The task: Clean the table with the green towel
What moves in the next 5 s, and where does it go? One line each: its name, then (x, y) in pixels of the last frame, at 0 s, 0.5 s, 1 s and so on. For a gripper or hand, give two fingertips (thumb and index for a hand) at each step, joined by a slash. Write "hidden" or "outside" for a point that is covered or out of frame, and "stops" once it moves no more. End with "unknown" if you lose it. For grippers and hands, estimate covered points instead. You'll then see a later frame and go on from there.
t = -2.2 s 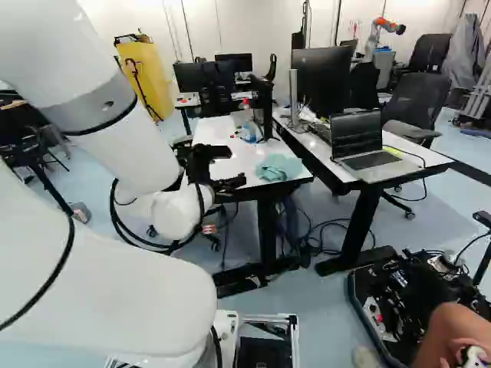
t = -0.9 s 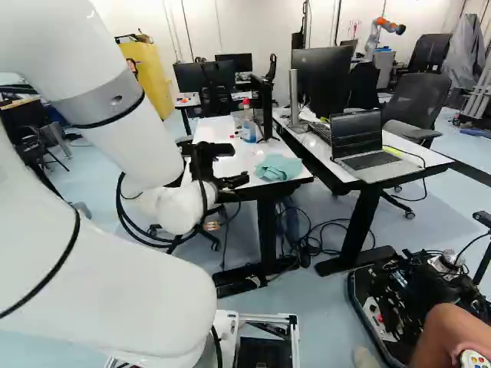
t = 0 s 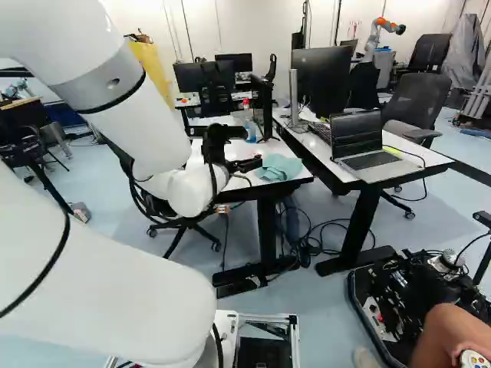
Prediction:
human hand: (457, 355)/(465, 366) (456, 354)/(464, 366) (447, 352)/(456, 365) stops
robot's right gripper: (227, 156)/(261, 158) (239, 146)/(273, 148) (249, 143)/(282, 146) (257, 146)/(289, 150) (263, 151)/(294, 155) (265, 155)/(294, 159) (266, 158)/(295, 162) (267, 162)/(295, 166) (267, 162)/(295, 167) (270, 162)/(298, 167) (274, 163)/(294, 167)

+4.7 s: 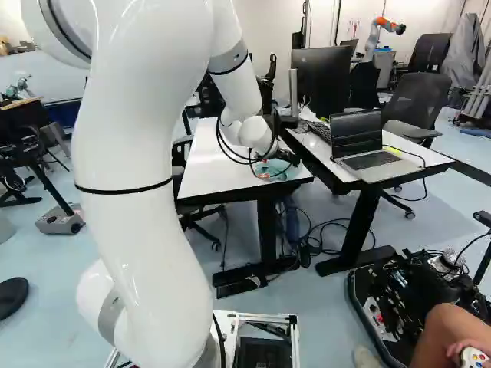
green towel: (278, 167) (278, 164) (278, 163) (276, 158) (272, 149) (269, 144) (267, 142) (265, 139) (262, 137) (261, 136) (260, 142)
robot's right gripper: (270, 162)/(298, 167) (279, 164)/(289, 166) (282, 165)/(286, 165) (281, 157)/(286, 157) (276, 148)/(281, 148) (273, 141)/(277, 141) (272, 142)/(277, 142) (270, 138)/(275, 139) (267, 136)/(271, 136) (265, 135)/(269, 135) (265, 139)/(269, 139)

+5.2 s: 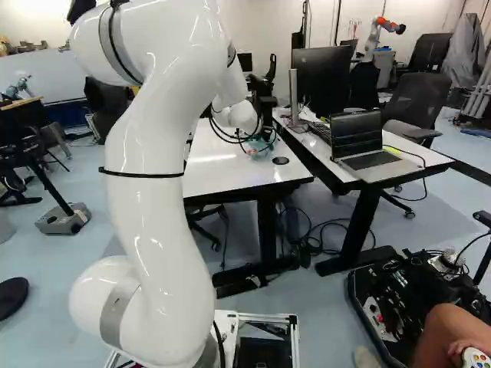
green towel: (260, 146) (260, 148) (260, 149) (260, 150) (260, 151) (260, 152) (260, 152) (260, 153) (260, 152) (255, 150) (248, 149)
robot's right gripper: (265, 141)/(269, 141) (266, 146)/(270, 146) (266, 146)/(270, 146) (265, 149)/(269, 149) (265, 149)/(269, 150) (265, 151)/(269, 152) (265, 153)/(269, 154) (265, 153)/(269, 154) (265, 153)/(269, 153) (259, 150)/(263, 150) (251, 148)/(255, 148)

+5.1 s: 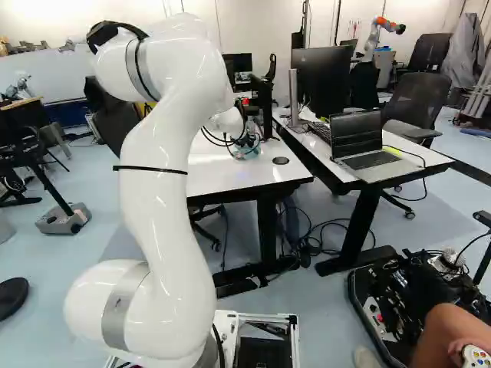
green towel: (246, 149) (242, 151) (248, 154) (256, 154) (262, 152) (258, 149) (250, 147) (243, 149) (240, 153) (243, 153) (248, 153)
robot's right gripper: (249, 148)/(253, 148) (245, 152)/(249, 152) (251, 154)/(255, 154) (261, 155)/(265, 155) (266, 152)/(270, 152) (261, 149)/(265, 149) (252, 147)/(256, 148) (244, 149)/(247, 149) (241, 153)/(245, 153) (249, 154)/(253, 154) (257, 154)/(260, 154)

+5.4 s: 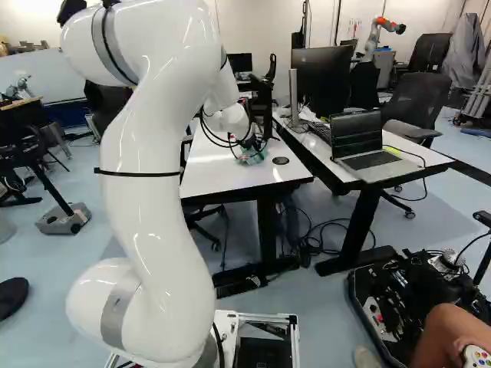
green towel: (252, 153) (248, 156) (244, 160) (242, 161) (246, 161) (255, 160) (265, 159) (276, 159) (285, 161) (285, 168) (285, 169)
robot's right gripper: (256, 152)/(260, 152) (251, 153)/(255, 153) (245, 156)/(250, 156) (245, 158)/(250, 158) (246, 158)/(250, 158) (256, 157)/(260, 157) (267, 154)/(272, 155) (279, 154)/(283, 155) (289, 156)/(294, 156) (284, 154)/(299, 157) (276, 152)/(306, 157)

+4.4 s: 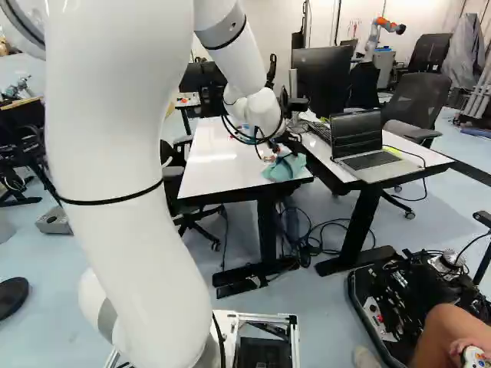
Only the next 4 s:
human hand: (452, 348)/(459, 365) (452, 348)/(459, 365) (454, 348)/(460, 365) (452, 352)/(459, 366) (450, 355)/(457, 366) (446, 360)/(454, 366) (447, 358)/(453, 366) (457, 348)/(455, 365) (468, 339)/(465, 356)
robot's right gripper: (286, 155)/(297, 157) (276, 152)/(306, 157) (276, 152)/(306, 157) (273, 152)/(303, 157) (265, 154)/(294, 158) (251, 157)/(281, 160) (234, 163)/(265, 165) (221, 169)/(253, 171) (213, 174)/(246, 175)

